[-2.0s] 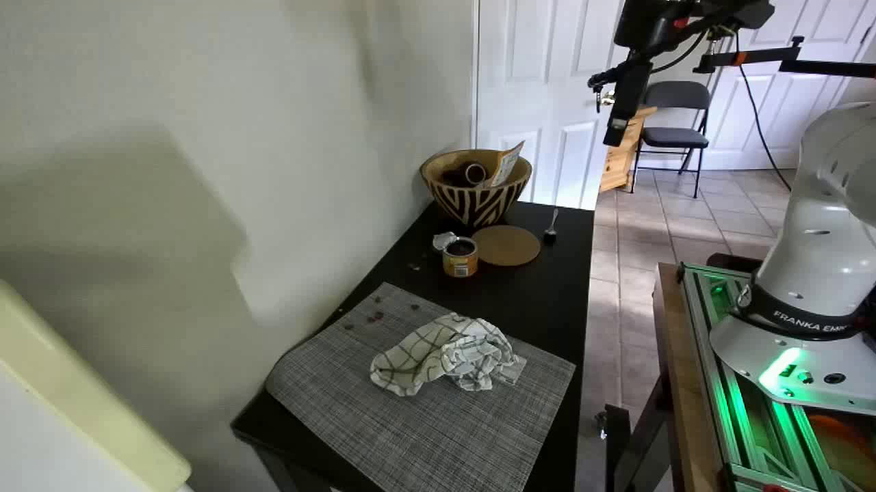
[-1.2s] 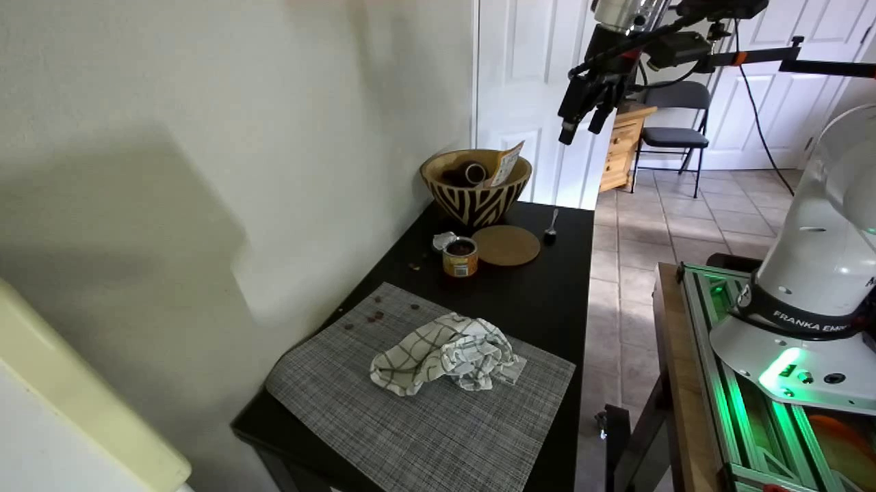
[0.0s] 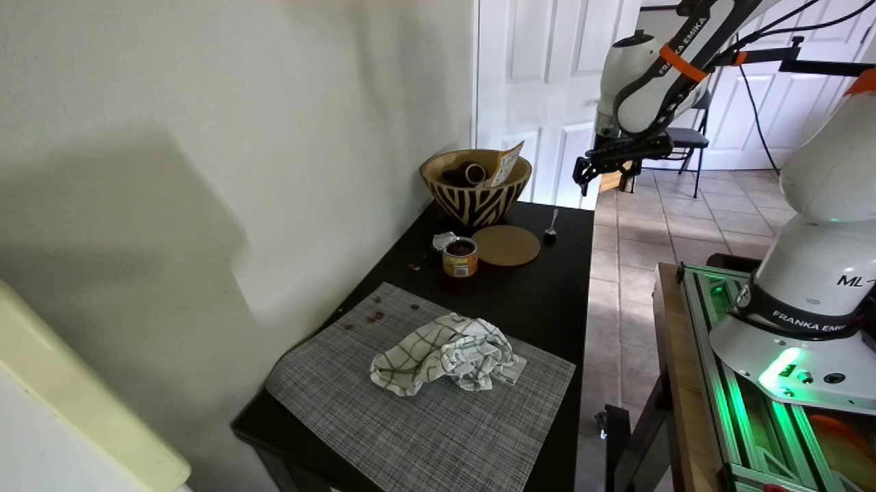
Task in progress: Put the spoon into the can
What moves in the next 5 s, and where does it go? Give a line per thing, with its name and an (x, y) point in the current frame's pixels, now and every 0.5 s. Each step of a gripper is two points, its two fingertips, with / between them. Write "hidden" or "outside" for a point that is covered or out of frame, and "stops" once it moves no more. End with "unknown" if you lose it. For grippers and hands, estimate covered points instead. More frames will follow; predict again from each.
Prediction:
gripper: (619, 189)/(585, 195) (611, 195)/(578, 199) (591, 209)/(559, 210) (585, 210)/(554, 210) (580, 213)/(549, 209) (573, 218)/(544, 215) (564, 227)/(552, 226) (564, 226)/(561, 226) (565, 220)/(562, 220) (565, 223)/(562, 223) (560, 237)/(558, 238)

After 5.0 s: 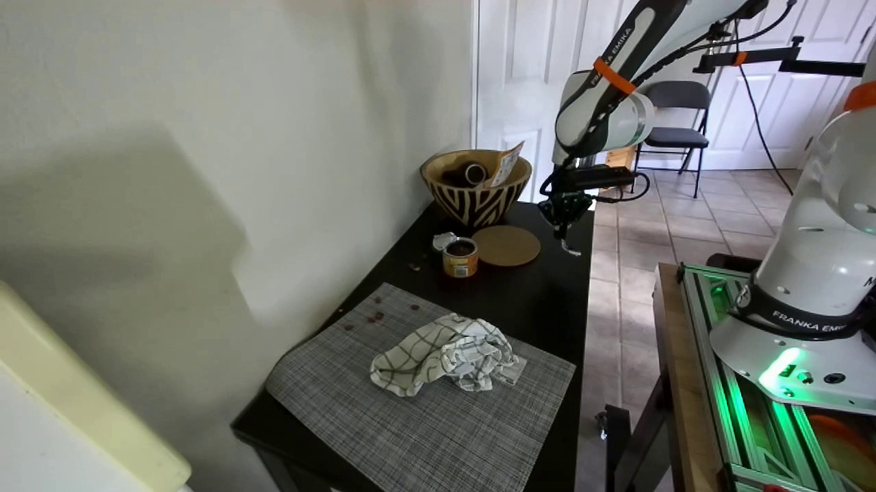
metal spoon: (563, 238) (563, 238) (557, 238) (537, 233) (490, 220) (472, 205) (466, 205) (460, 205) (457, 209) (456, 213) (454, 217)
gripper: (560, 237)/(558, 238) (564, 240)/(562, 241) (557, 241)/(556, 242) (540, 234)/(538, 236) (484, 222)/(482, 223) (467, 206)/(465, 207) (448, 209)/(446, 210) (457, 211)/(455, 212) stops

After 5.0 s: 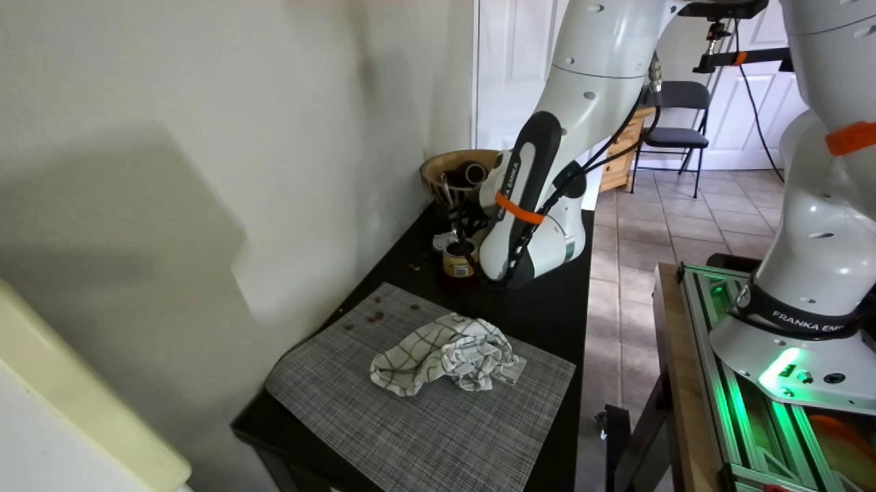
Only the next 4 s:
gripper: (452, 215)/(449, 216) (454, 215)/(451, 216) (447, 217)/(445, 218) (445, 228)/(443, 229) (449, 231)/(446, 232) (451, 229)/(449, 230) (452, 231)/(450, 232) (468, 231)/(448, 239) (474, 222)/(441, 235)

